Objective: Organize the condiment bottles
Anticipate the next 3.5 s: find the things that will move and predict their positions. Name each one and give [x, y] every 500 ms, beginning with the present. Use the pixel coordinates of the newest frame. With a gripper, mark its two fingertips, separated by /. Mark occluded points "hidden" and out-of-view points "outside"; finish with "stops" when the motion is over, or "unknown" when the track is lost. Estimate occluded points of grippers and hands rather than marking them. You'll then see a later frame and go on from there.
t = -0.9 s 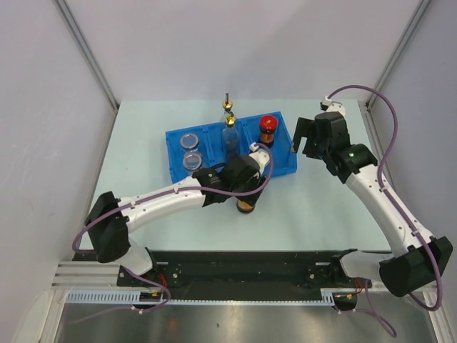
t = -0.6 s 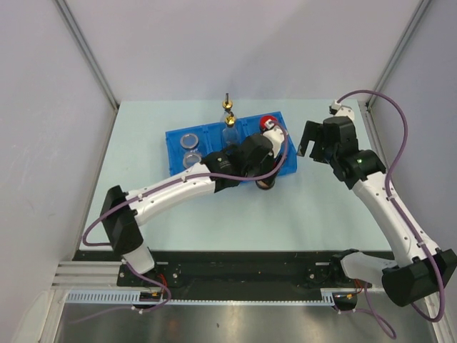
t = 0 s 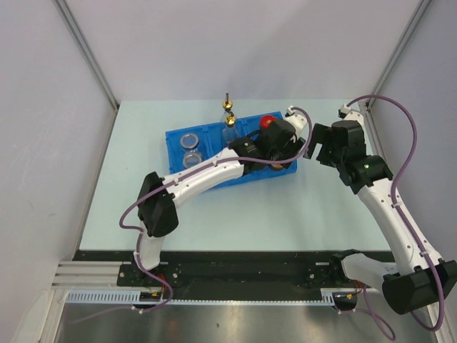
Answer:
red-lidded sauce jar: [278, 155] [270, 146] [271, 147] stops
robot's left gripper: [275, 144]/[291, 155] [262, 133]/[278, 139] [265, 138]/[280, 144] [265, 135]/[286, 143] [266, 130]/[287, 140] [257, 137]/[280, 149] [202, 160]/[229, 167] [178, 174]/[206, 177]
robot's right gripper: [308, 148]/[335, 155] [312, 149]/[339, 157] [317, 154]/[344, 162] [318, 155]/[344, 164] [318, 156]/[344, 164] [318, 159]/[344, 168] [318, 165]/[343, 175] [322, 169]/[347, 179]

